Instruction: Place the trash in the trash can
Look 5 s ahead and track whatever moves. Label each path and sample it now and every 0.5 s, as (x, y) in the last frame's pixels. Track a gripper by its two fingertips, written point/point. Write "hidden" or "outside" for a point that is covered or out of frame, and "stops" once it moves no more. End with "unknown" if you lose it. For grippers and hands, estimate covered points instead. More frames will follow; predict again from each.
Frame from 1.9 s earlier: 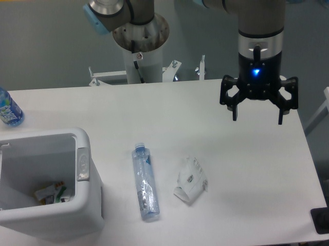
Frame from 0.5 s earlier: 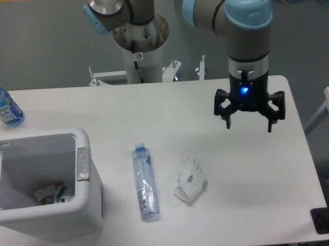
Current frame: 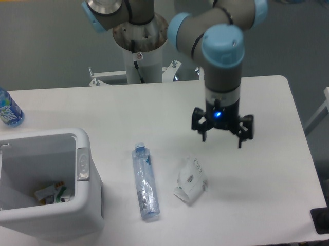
crumpled white wrapper: (191, 181) (191, 181) (191, 181) (191, 181) (192, 182) (196, 187) (197, 187) (193, 187) (152, 179) (70, 174) (48, 181)
gripper: (239, 144)/(206, 139) (216, 168)/(187, 158) (208, 176)/(181, 165) (205, 179)/(179, 168) (204, 179)/(186, 172) (197, 176)/(197, 176) (204, 173)/(204, 173) (205, 177)/(205, 177) (164, 160)/(164, 160) (73, 156)/(73, 156) (64, 158)/(20, 141)

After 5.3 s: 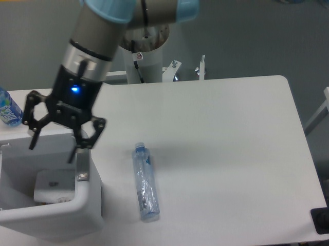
gripper: (72, 159)/(28, 142) (153, 163)/(110, 159) (199, 194)/(162, 193) (194, 205)/(162, 205) (181, 211)/(150, 210) (168, 205)/(139, 203) (167, 206)/(138, 204) (165, 208)/(137, 207) (163, 209)/(140, 209) stops

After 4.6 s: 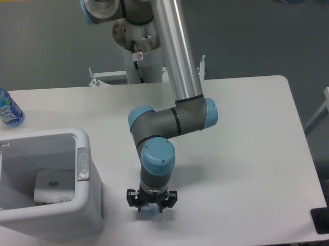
clear plastic bottle: (150, 182) (151, 182) (152, 181) (157, 188) (183, 200) (200, 199) (153, 194) (96, 182) (46, 184) (35, 195) (39, 197)
gripper: (161, 210)/(141, 209) (161, 209)/(142, 208) (161, 209)/(143, 208) (165, 216)/(148, 214) (197, 232)/(175, 232) (223, 221)/(197, 223) (173, 217)/(145, 219) (110, 199)/(78, 198) (50, 206)/(16, 200) (37, 218)/outside (82, 209)/(28, 201)

